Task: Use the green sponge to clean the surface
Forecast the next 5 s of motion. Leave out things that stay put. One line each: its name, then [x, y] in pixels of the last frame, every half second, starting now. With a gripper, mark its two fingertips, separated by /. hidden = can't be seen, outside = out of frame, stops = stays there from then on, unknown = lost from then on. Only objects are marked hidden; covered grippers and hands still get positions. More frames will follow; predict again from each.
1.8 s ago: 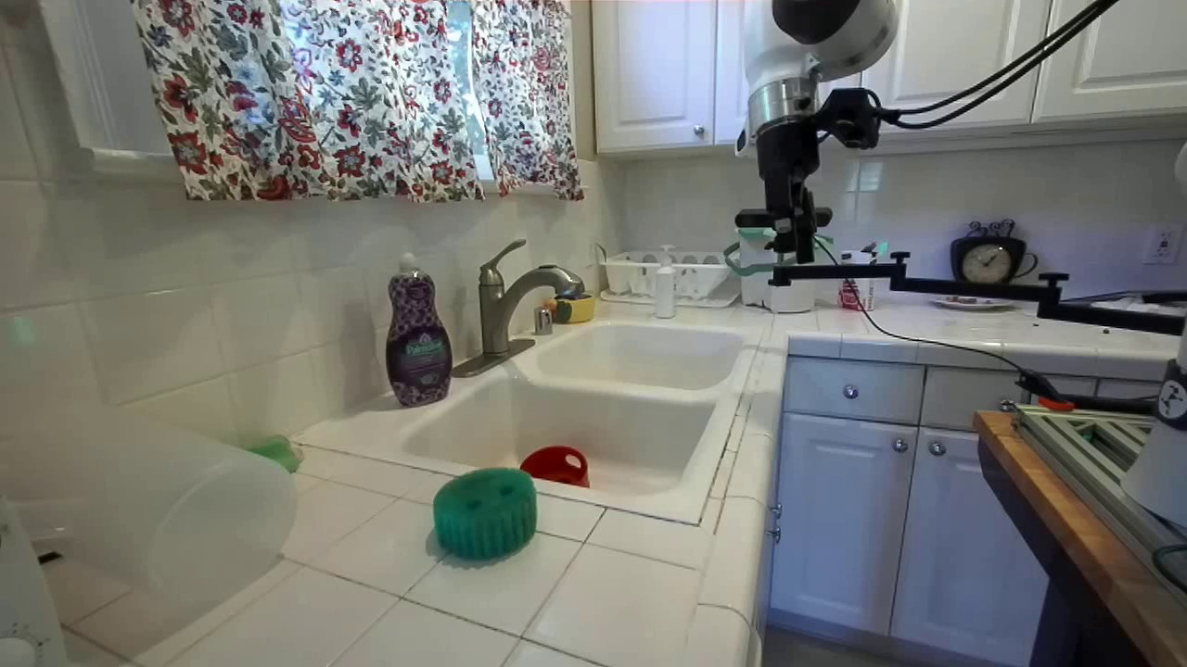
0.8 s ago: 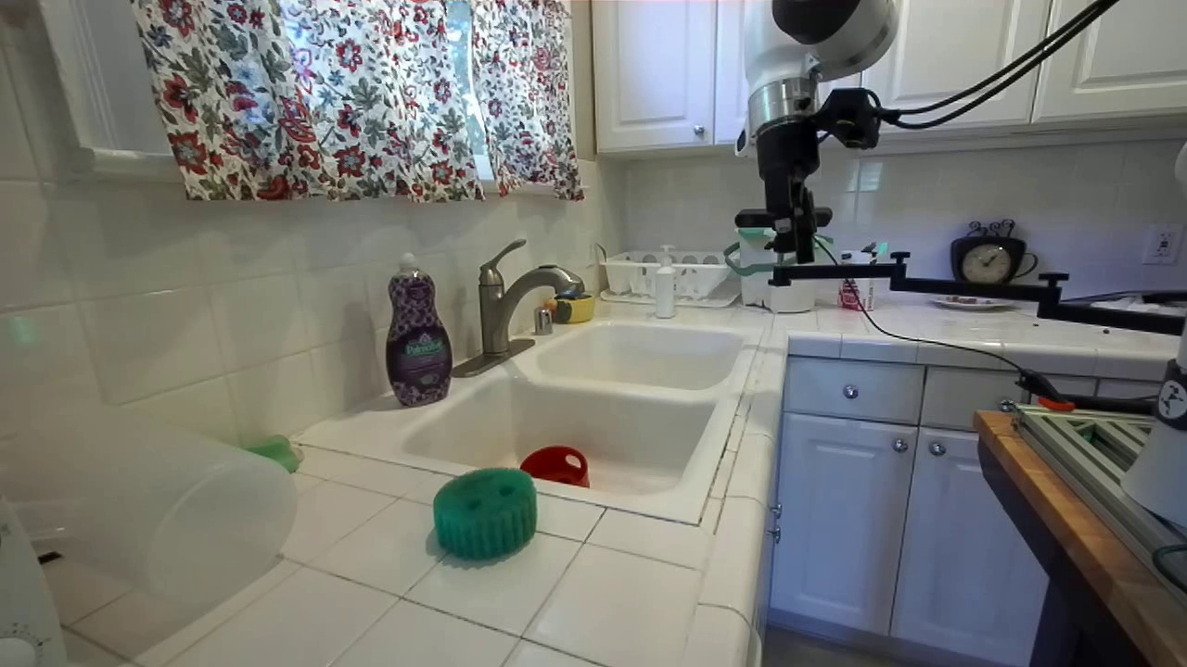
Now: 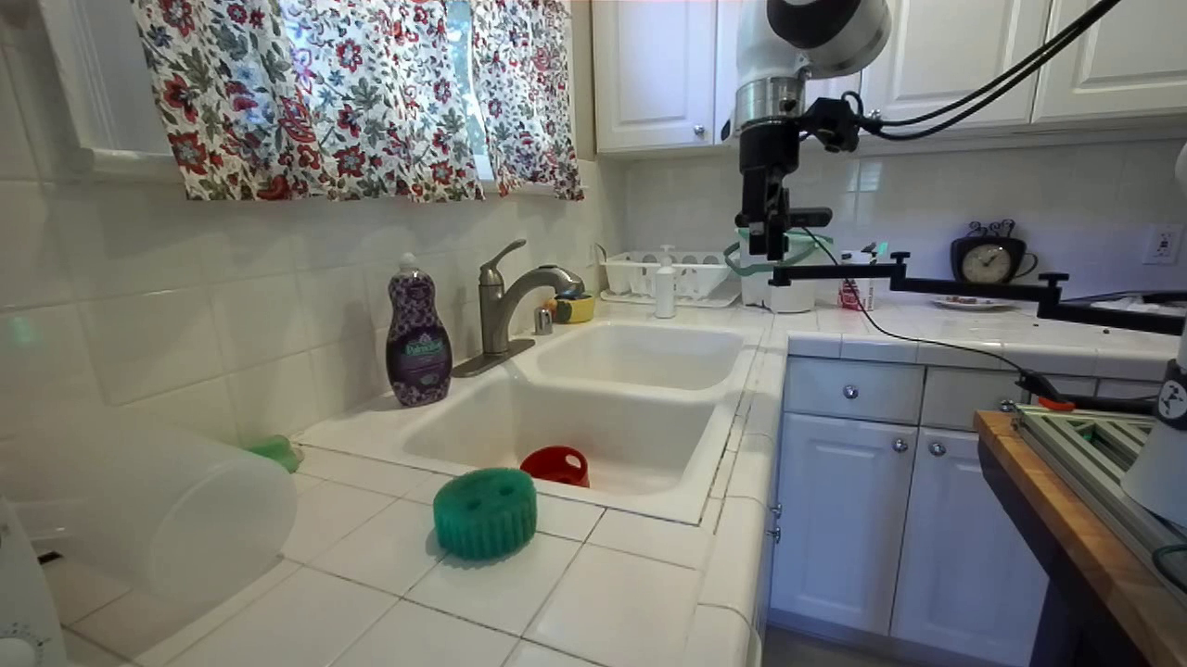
gripper: [775, 260]/[760, 256] [717, 259]/[705, 258] [662, 270]/[656, 276] [636, 283]/[634, 293] [634, 282]/[632, 292] [581, 287]/[584, 299] [519, 334]/[538, 347] [487, 370]/[514, 381] [485, 376]/[513, 388] [479, 385]/[499, 394] [493, 433]/[509, 443]

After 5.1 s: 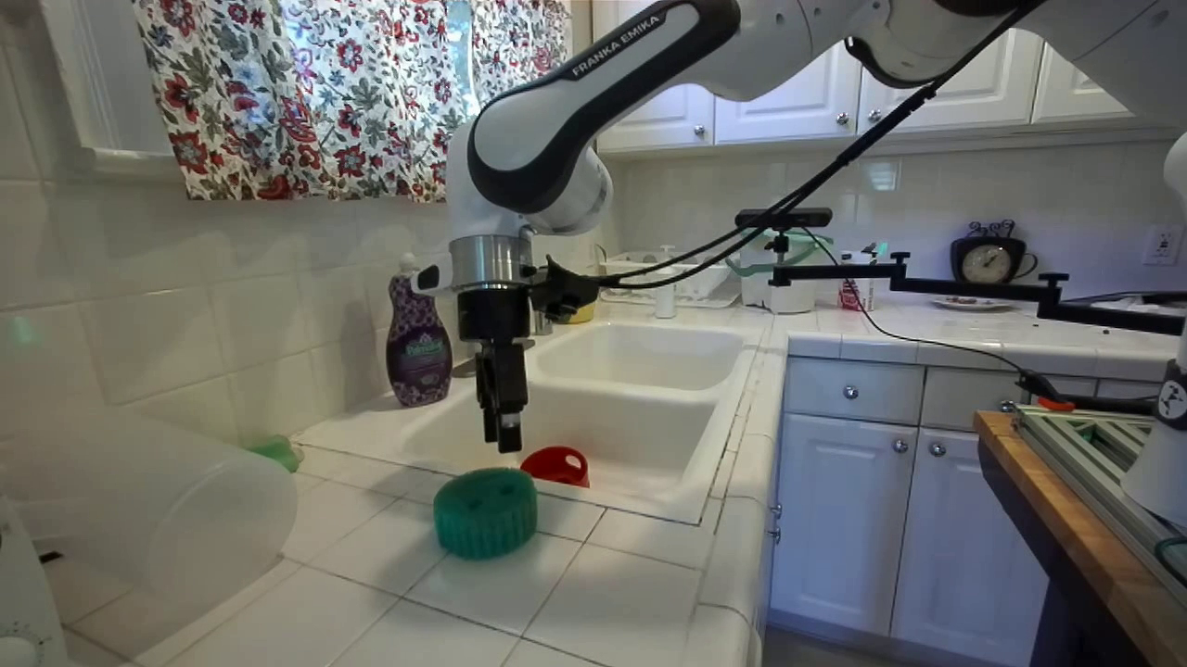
green sponge: [486, 513] [486, 513] [486, 508] [486, 500] [490, 498] [494, 511] [506, 573] [517, 555] [510, 508] [516, 540] [532, 593]
gripper: [496, 440]/[511, 450] [480, 478]/[496, 493] [469, 495]/[478, 505] [471, 493]/[475, 499] [491, 469]/[491, 473] [490, 493]/[491, 497] [488, 554]/[494, 559] [502, 549]/[510, 552] [499, 485]/[503, 487] [486, 520]/[492, 523] [506, 580]/[517, 583]

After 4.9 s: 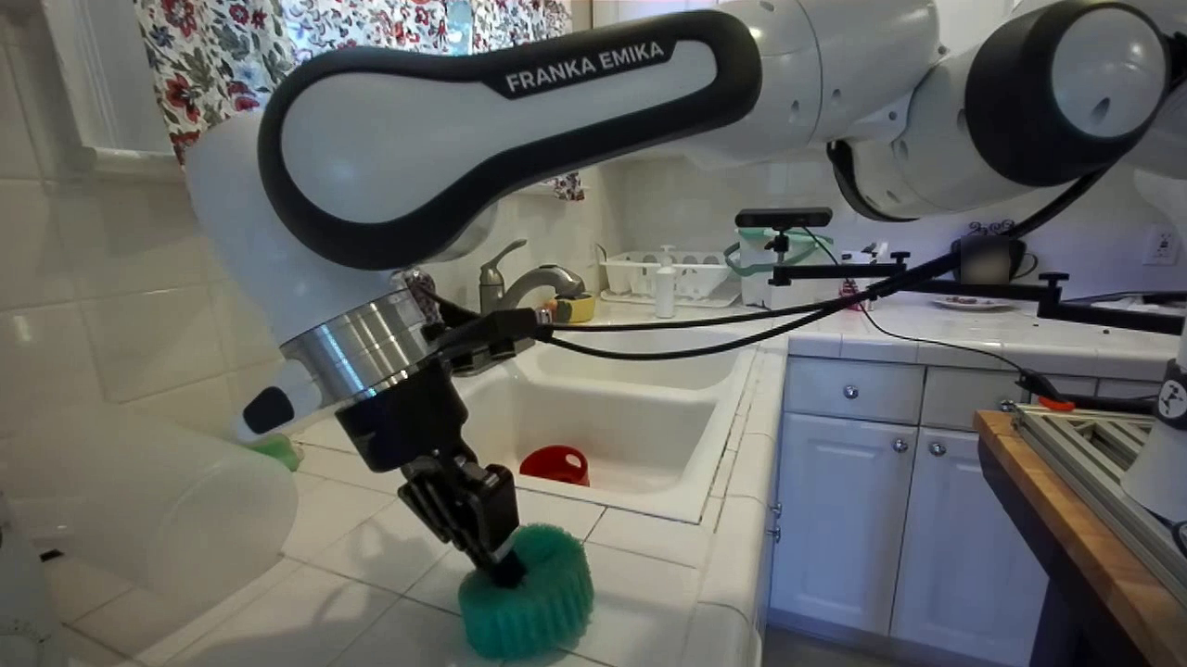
green sponge: [527, 593] [567, 596] [540, 497] [484, 502] [391, 530] [410, 553] [430, 577] [441, 643] [504, 665] [471, 597] [429, 566]
gripper: [502, 575]/[512, 578] [537, 587]/[551, 586] [518, 486]/[528, 486] [472, 486]/[478, 488] [387, 509]/[391, 512] [416, 503]/[419, 505] [428, 546]/[431, 548] [417, 640]/[424, 644] outside [457, 578]/[466, 579] [420, 535]/[423, 537]

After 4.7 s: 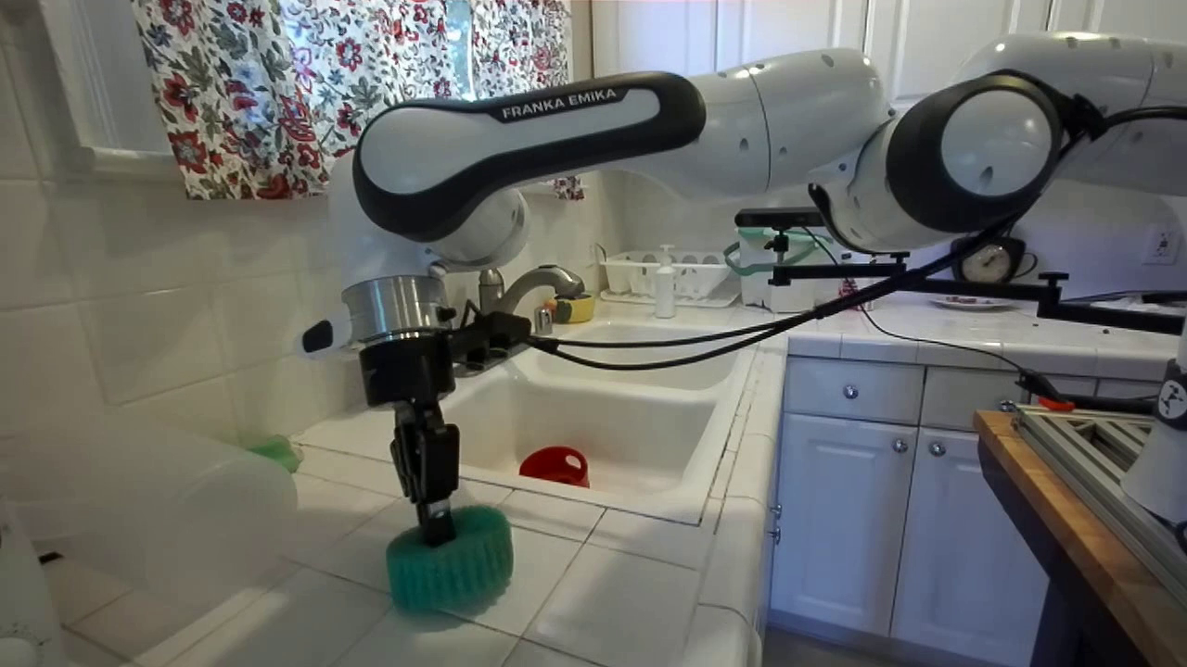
green sponge: [449, 560] [413, 577] [408, 665] [416, 600] [416, 578] [403, 622] [395, 657] [415, 615] [403, 539] [436, 525] [469, 510]
gripper: [439, 543]/[444, 545] [403, 561]/[406, 564] [391, 655]/[399, 661] [408, 586]/[414, 590] [407, 526]/[408, 529] [382, 562]/[383, 567] [383, 652]/[390, 658] [406, 592]/[412, 596] [393, 519]/[394, 523] [426, 494]/[428, 498] [471, 457]/[478, 466]

